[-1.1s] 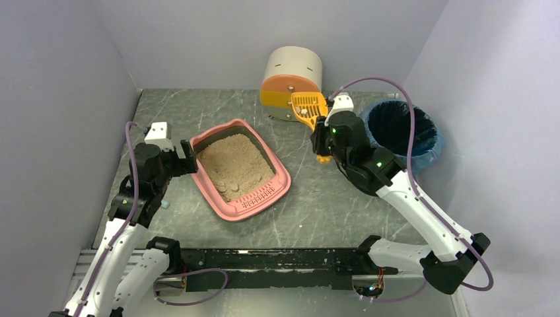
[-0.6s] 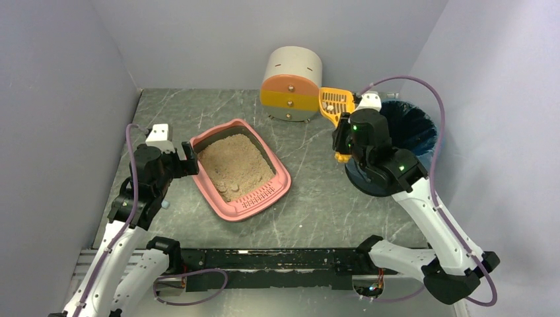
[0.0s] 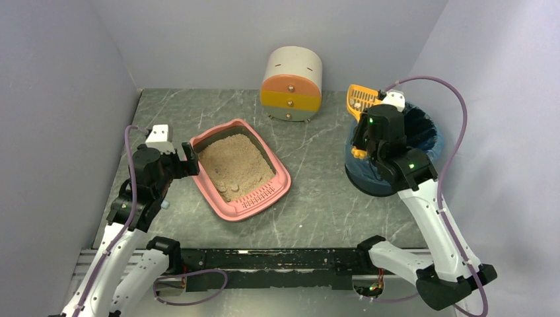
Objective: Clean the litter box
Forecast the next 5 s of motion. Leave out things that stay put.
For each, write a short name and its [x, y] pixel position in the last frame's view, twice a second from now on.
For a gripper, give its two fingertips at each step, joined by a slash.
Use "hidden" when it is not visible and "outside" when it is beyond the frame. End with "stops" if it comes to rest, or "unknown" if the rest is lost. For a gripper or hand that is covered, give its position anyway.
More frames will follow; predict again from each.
yellow slotted litter scoop: [362, 114] [368, 112] [374, 110] [380, 110] [383, 112] [393, 115] [402, 117] [409, 118] [408, 112] [400, 95] [358, 92]
small beige litter clumps: [357, 105] [366, 106] [374, 108] hidden hidden hidden hidden hidden hidden hidden hidden
robot's right gripper: [356, 130]/[363, 131] [361, 125]/[367, 128] [365, 123]/[370, 127] [372, 122]/[375, 127] [373, 122]/[374, 127] [371, 124]/[369, 128] [388, 127]/[384, 130] [398, 129]/[393, 130] [395, 121]/[391, 123] [387, 109]/[386, 112] [350, 107]/[352, 110]

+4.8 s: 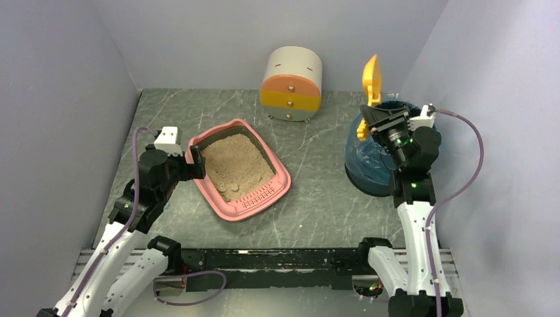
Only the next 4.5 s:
yellow slotted litter scoop: [370, 90] [331, 100] [285, 138] [250, 155] [239, 157] [235, 163] [235, 170] stops
robot's left gripper: [177, 156]/[205, 158] [172, 158]/[200, 158] [168, 159]/[196, 158] [161, 158]/[191, 157] [159, 158]/[188, 156] [159, 158]/[188, 156] [160, 158]/[189, 156] [164, 157]/[193, 156] [195, 149]/[219, 157] [201, 151]/[223, 160]
robot's right gripper: [362, 106]/[363, 110] [327, 119]/[330, 121] [289, 156]/[293, 155] [264, 175]/[268, 171] [253, 175]/[257, 171] [246, 181]/[251, 177] [242, 183]/[252, 177] [241, 176]/[264, 163] [263, 159]/[290, 155] [279, 147]/[306, 146]

